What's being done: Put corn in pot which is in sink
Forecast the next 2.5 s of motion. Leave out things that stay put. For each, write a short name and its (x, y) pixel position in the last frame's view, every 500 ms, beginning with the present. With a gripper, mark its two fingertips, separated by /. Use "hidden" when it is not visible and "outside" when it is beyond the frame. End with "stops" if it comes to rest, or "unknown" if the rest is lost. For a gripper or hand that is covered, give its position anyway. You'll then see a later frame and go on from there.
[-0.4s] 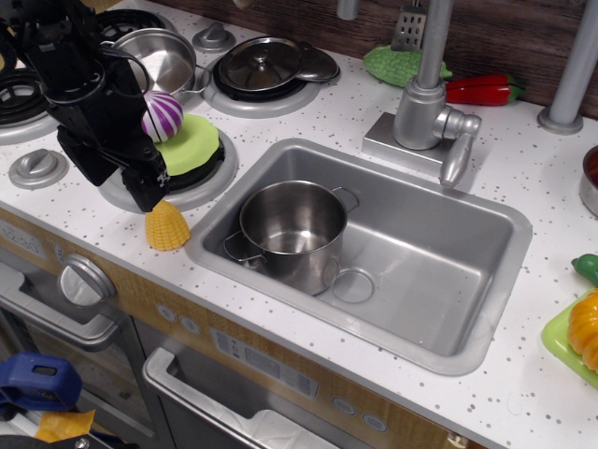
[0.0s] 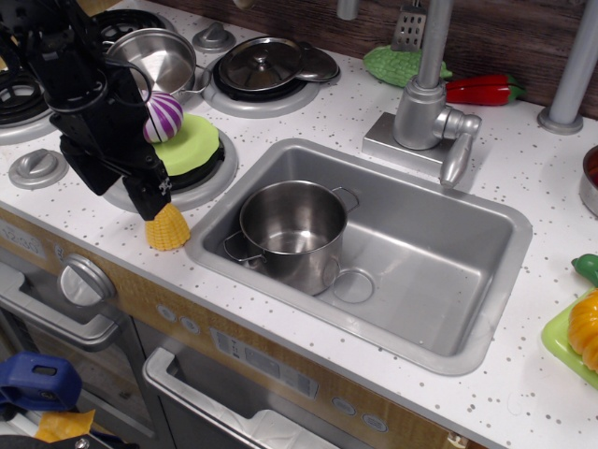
yellow toy corn: (166, 226) (166, 226) (162, 223) (167, 218) (210, 192) (270, 172)
black robot gripper: (99, 193)/(150, 217) (128, 205)/(174, 229) (136, 214)/(176, 232) (144, 213)/(181, 229) (190, 187)/(227, 203) (249, 168)/(289, 182)

